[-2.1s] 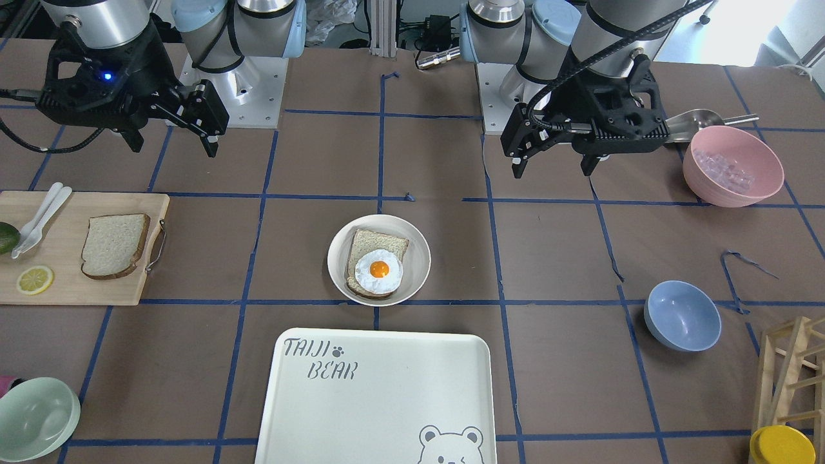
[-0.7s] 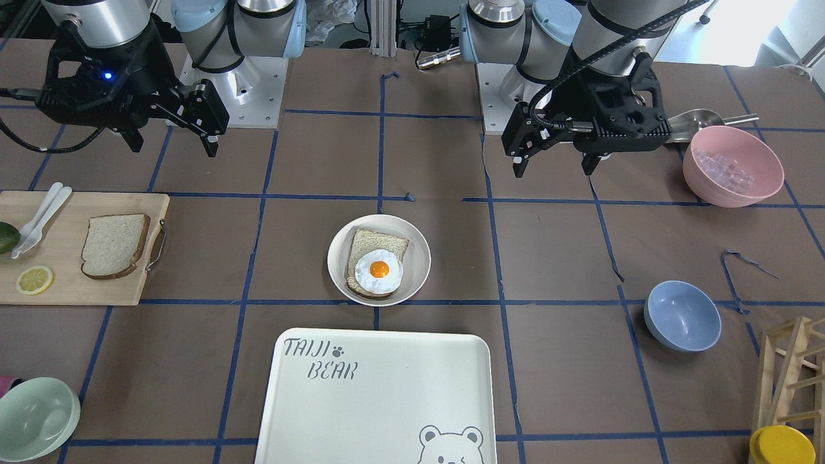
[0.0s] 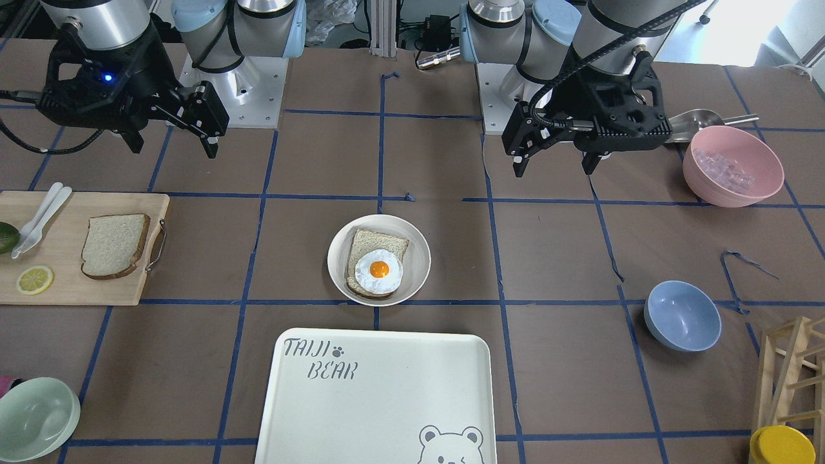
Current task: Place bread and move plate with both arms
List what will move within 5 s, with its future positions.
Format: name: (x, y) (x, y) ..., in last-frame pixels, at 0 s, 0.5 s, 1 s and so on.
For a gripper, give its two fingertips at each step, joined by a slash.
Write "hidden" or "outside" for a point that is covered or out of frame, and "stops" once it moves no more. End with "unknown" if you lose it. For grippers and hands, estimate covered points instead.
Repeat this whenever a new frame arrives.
robot's right gripper: (212, 154)/(143, 149) (213, 153)/(145, 149) (215, 152)/(147, 148) (214, 152)/(146, 148) (211, 159)/(144, 154) (205, 190)/(143, 184) (178, 214)/(123, 206) (155, 245)/(109, 237) (145, 262)/(107, 254) (144, 264)/(115, 258) (143, 267)/(116, 261)

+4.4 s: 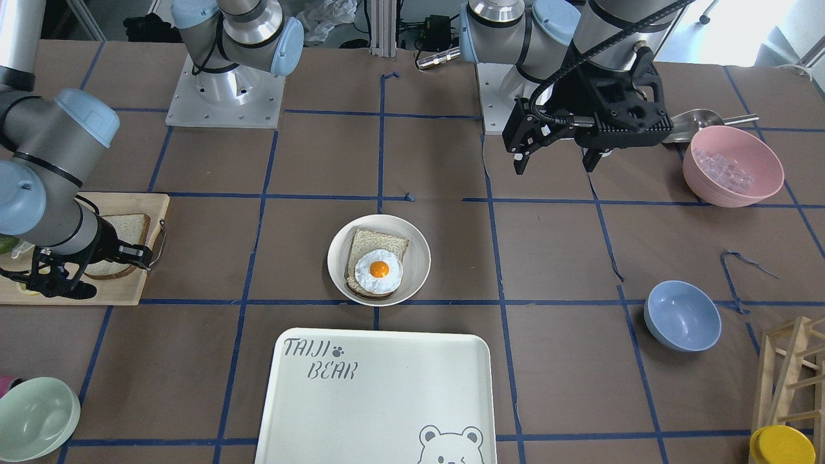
plain bread slice: (115, 245) (115, 245) (115, 245) (114, 245) (112, 243) (110, 241) (109, 238) (113, 230) (177, 226) (243, 228) (301, 232)
robot's right gripper: (144, 264)/(114, 258) (144, 266)/(117, 261) (142, 269)/(115, 263) (140, 273)/(117, 268) (131, 271)/(128, 270) (128, 262)/(125, 262) (119, 250)/(118, 249) (116, 236)/(114, 236) (170, 228)/(168, 227) (287, 234)/(286, 233) (377, 230)/(375, 229)

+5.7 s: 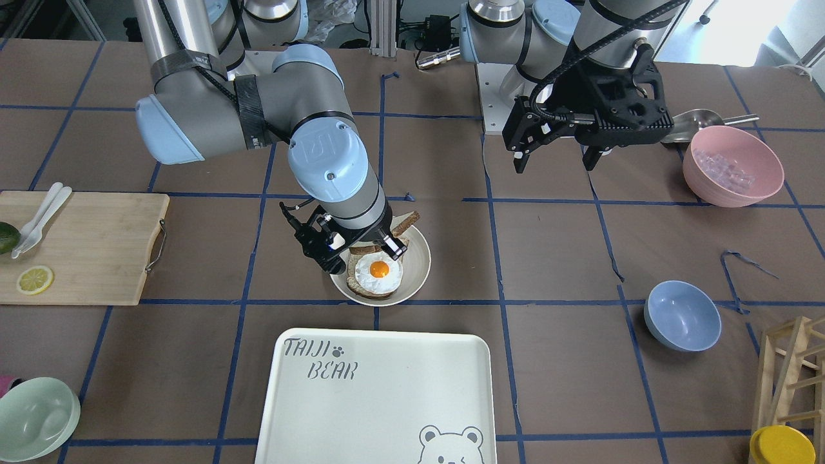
plain bread slice: (382, 237) (378, 250) (374, 263) (371, 262) (371, 262) (371, 262) (371, 262) (371, 262) (371, 262) (370, 278) (369, 295)
round white plate: (379, 259) (379, 259) (379, 259) (379, 259) (379, 259) (379, 259) (379, 259) (379, 259) (379, 259) (379, 273) (379, 288)
bread slice with fried egg: (378, 263) (378, 263) (378, 263) (378, 263) (378, 263) (378, 263) (378, 263) (378, 263) (378, 263) (377, 279) (377, 296)
robot's left gripper: (583, 167)/(520, 169) (583, 167)/(520, 169) (583, 167)/(520, 169) (583, 167)/(520, 169) (571, 181)/(511, 183) (535, 231)/(482, 236) (485, 260)/(438, 268) (453, 258)/(412, 264) (439, 258)/(413, 260) (427, 261)/(425, 261) (429, 270)/(426, 271)
robot's right gripper: (384, 240)/(383, 239) (378, 257)/(378, 256) (378, 284)/(365, 271) (365, 289)/(324, 261) (281, 228)/(227, 209) (247, 198)/(186, 184) (273, 183)/(211, 180) (270, 173)/(207, 173) (249, 180)/(185, 178) (229, 187)/(165, 182) (225, 187)/(161, 181)

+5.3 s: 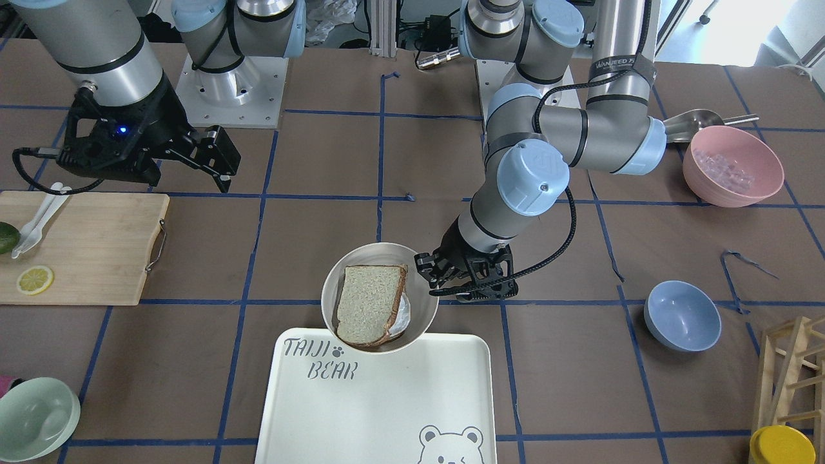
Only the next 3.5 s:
plain bread slice: (369, 304) (371, 359) (371, 391) (368, 408) stops
round white plate: (379, 296) (382, 351) (380, 383) (377, 400) stops
bread slice with fried egg: (376, 305) (379, 359) (378, 390) (374, 406) stops
robot's left gripper: (432, 283)/(430, 284) (444, 335)/(442, 336) (431, 378)/(429, 378) (436, 386)/(426, 387) (473, 338)/(427, 342) (504, 238)/(448, 239) (549, 176)/(488, 173) (563, 168)/(500, 165)

